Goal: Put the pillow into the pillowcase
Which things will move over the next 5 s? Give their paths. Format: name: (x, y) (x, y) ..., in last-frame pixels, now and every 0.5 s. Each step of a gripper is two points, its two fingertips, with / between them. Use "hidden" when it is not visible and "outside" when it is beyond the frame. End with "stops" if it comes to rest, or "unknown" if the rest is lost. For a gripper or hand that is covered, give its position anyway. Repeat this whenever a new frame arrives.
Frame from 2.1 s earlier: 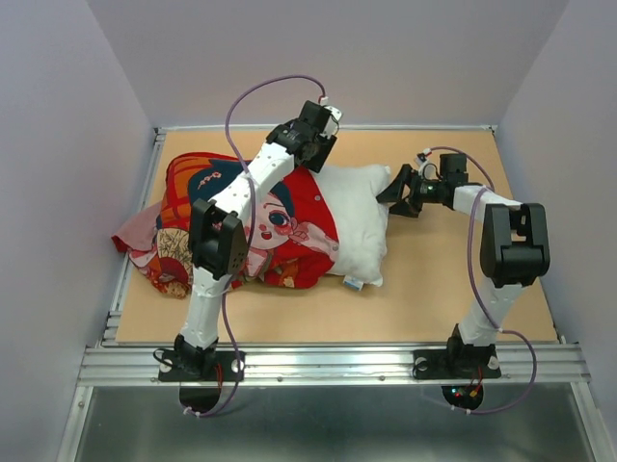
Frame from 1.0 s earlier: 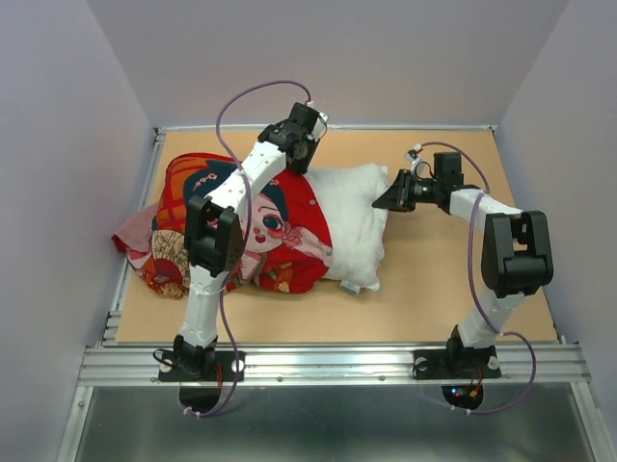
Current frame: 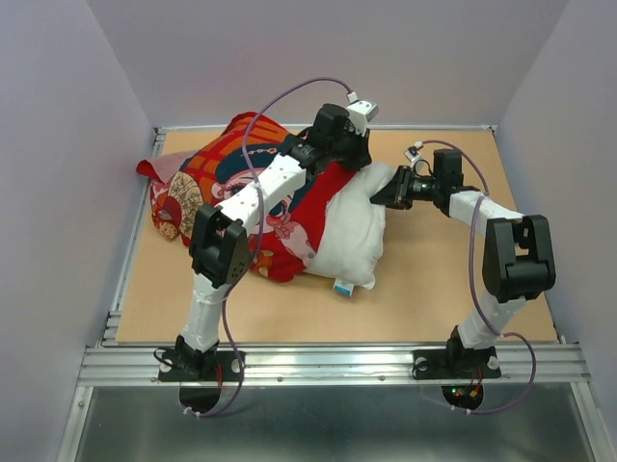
white pillow: (292, 202) (292, 204) (293, 207) (297, 201) (308, 194) (302, 203) (302, 205) (302, 204) (302, 203) (302, 202) (365, 180)
red and pink printed pillowcase: (246, 194) (237, 193) (237, 193) (247, 189) (257, 190) (247, 191) (247, 191) (247, 191) (246, 190) (246, 190) (311, 188)
robot's left gripper: (372, 161)/(372, 161) (318, 166)/(339, 183) (307, 197)/(318, 207) (346, 181)/(346, 181) (359, 175)/(359, 175) (335, 194)/(340, 199) (337, 185)/(350, 199) (330, 192)/(338, 200) (338, 194)/(339, 196) (349, 191)/(350, 192) (421, 154)/(422, 156)
robot's right gripper: (368, 201)/(368, 201) (370, 208)/(378, 217) (366, 224)/(375, 235) (364, 216)/(365, 217) (375, 178)/(375, 179) (374, 212)/(374, 213) (374, 216)/(375, 216) (374, 218)/(375, 219) (374, 218)/(374, 219) (374, 218)/(374, 219) (433, 138)/(433, 139)

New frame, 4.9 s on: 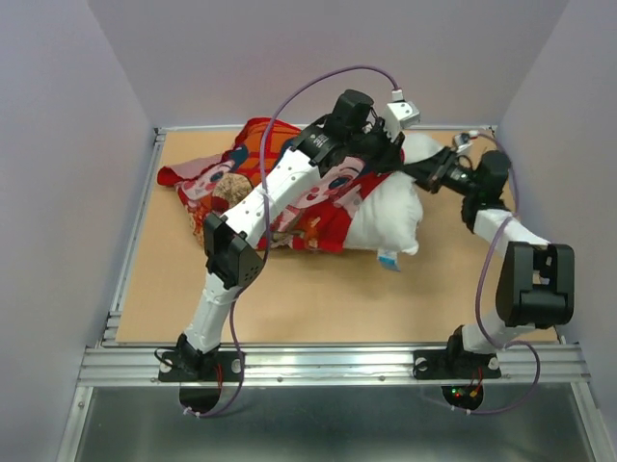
white pillow: (335, 191) (485, 140) (368, 183) (329, 187) (326, 189) (316, 195) (312, 196) (316, 199) (328, 210) (333, 209) (326, 209)
red and pink printed pillowcase: (280, 188) (437, 188) (383, 188) (374, 174) (374, 171) (372, 172) (372, 172) (369, 178) (382, 199) (371, 194) (371, 199)
robot's left gripper: (405, 166)/(405, 167) (476, 116)/(475, 119) (308, 177)/(308, 178) (241, 199)/(247, 199) (222, 178)/(238, 180) (216, 168)/(235, 172) (257, 193)/(272, 202) (281, 197)/(281, 197) (295, 193)/(295, 193) (299, 195)/(299, 195) (283, 190)/(285, 187)
robot's right gripper: (398, 167)/(398, 168) (507, 66)/(507, 65) (331, 174)/(331, 174) (266, 215)/(274, 209) (301, 170)/(315, 155) (345, 172)/(362, 160) (347, 159)/(364, 145) (311, 171)/(311, 171) (296, 188)/(296, 188) (254, 206)/(254, 206) (292, 212)/(306, 201)

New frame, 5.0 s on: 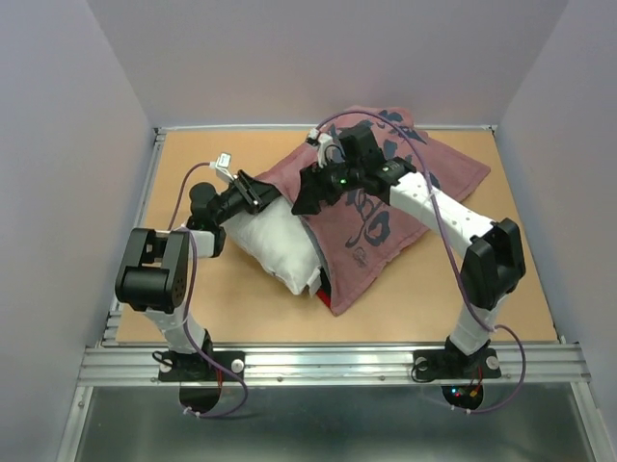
white pillow: (326, 209) (324, 209) (327, 211) (351, 191) (367, 200) (357, 204) (354, 208) (352, 212) (349, 213) (347, 211) (345, 210)
red and pink printed pillowcase: (371, 199) (364, 195) (365, 196) (386, 183) (400, 178) (391, 185) (398, 216) (396, 227) (391, 223) (386, 219) (382, 215)
robot's left gripper: (283, 190)/(285, 187) (264, 190)/(283, 212) (279, 234)/(282, 238) (320, 194)/(320, 194) (320, 208)/(332, 215) (267, 216)/(286, 220) (289, 175)/(289, 175) (276, 179)/(276, 179) (277, 175)/(277, 175) (296, 131)/(296, 131) (298, 172)/(298, 172)
robot's right gripper: (292, 212)/(306, 200) (337, 221)/(350, 209) (309, 262)/(311, 260) (303, 209)/(303, 209) (352, 258)/(354, 255) (328, 254)/(328, 254) (268, 228)/(270, 224) (388, 124)/(406, 120) (375, 167)/(375, 167) (340, 108)/(340, 108) (354, 171)/(354, 171)

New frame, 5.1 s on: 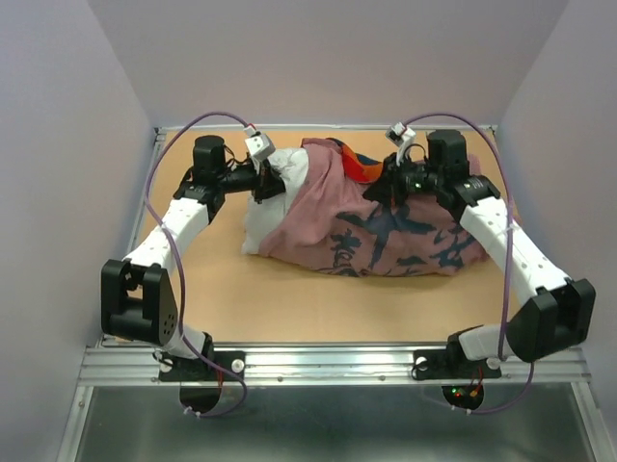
white pillow: (344, 210) (351, 225) (356, 220) (360, 210) (363, 207) (366, 215) (364, 208) (362, 206) (366, 201) (374, 197) (379, 198)
red and pink printed pillowcase: (381, 214) (390, 226) (394, 218) (396, 206) (398, 201) (394, 204) (389, 180) (385, 177) (385, 174) (388, 173) (390, 175)
robot's left gripper: (293, 185)/(293, 185) (285, 208)/(285, 208) (287, 207)/(287, 207) (318, 176)/(318, 176) (309, 179)/(309, 179) (306, 202)/(307, 200) (289, 209)/(302, 207) (245, 198)/(267, 206) (247, 193)/(263, 206) (302, 196)/(310, 223) (323, 192)/(329, 205)
robot's right gripper: (361, 194)/(361, 194) (349, 163)/(370, 147) (356, 168)/(356, 168) (287, 150)/(287, 150) (284, 133)/(284, 133) (280, 167)/(280, 167) (277, 188)/(290, 178) (301, 263)/(310, 233) (330, 237)/(330, 237) (354, 212)/(354, 212) (367, 209)/(367, 209)

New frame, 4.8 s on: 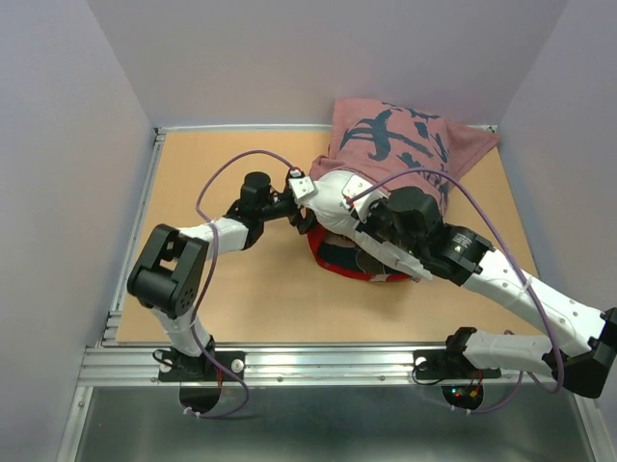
white pillow: (378, 194) (380, 201) (369, 197) (365, 196) (365, 196) (363, 197) (362, 197) (349, 193) (335, 187) (339, 184) (339, 150)
red and pink printed pillowcase: (389, 173) (391, 177) (377, 172) (372, 171) (373, 171) (373, 171) (372, 170) (363, 167) (349, 163) (346, 160) (334, 139)
robot's left gripper: (314, 191)/(326, 216) (316, 192)/(316, 192) (283, 228)/(283, 228) (267, 217)/(267, 246) (286, 211)/(288, 242) (290, 200)/(292, 230) (278, 220)/(278, 220) (267, 218)/(267, 218) (252, 225)/(252, 225) (248, 216)/(248, 216) (256, 133)/(256, 133)
robot's right gripper: (361, 208)/(361, 208) (368, 218)/(368, 218) (358, 224)/(358, 224) (346, 232)/(347, 232) (343, 235)/(346, 231) (366, 243)/(382, 214) (420, 294)/(435, 267) (408, 283)/(417, 264) (374, 244)/(377, 239) (409, 224)/(409, 224) (411, 116)/(411, 116)

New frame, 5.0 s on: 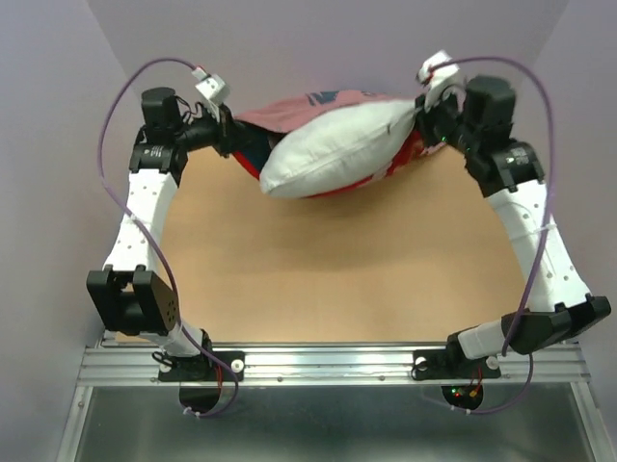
white pillow: (339, 150) (313, 138) (304, 141) (298, 133) (300, 113) (297, 85) (306, 90) (307, 88) (305, 81) (316, 106) (326, 137)
red and pink printed pillowcase: (335, 139) (304, 160) (293, 177) (291, 168) (293, 142) (289, 111) (298, 122) (304, 121) (308, 114) (307, 115) (321, 154)
robot's left gripper: (256, 133)/(256, 133) (238, 76)/(238, 76) (225, 114)/(225, 114) (202, 87)/(202, 87) (184, 39)/(184, 39) (185, 11)/(185, 11) (182, 28)/(182, 28) (228, 24)/(228, 24) outside outside outside
robot's right gripper: (411, 115)/(411, 115) (392, 84)/(392, 84) (375, 129)/(376, 129) (413, 78)/(413, 78) (419, 36)/(419, 36) (433, 9)/(433, 9) outside outside outside outside outside

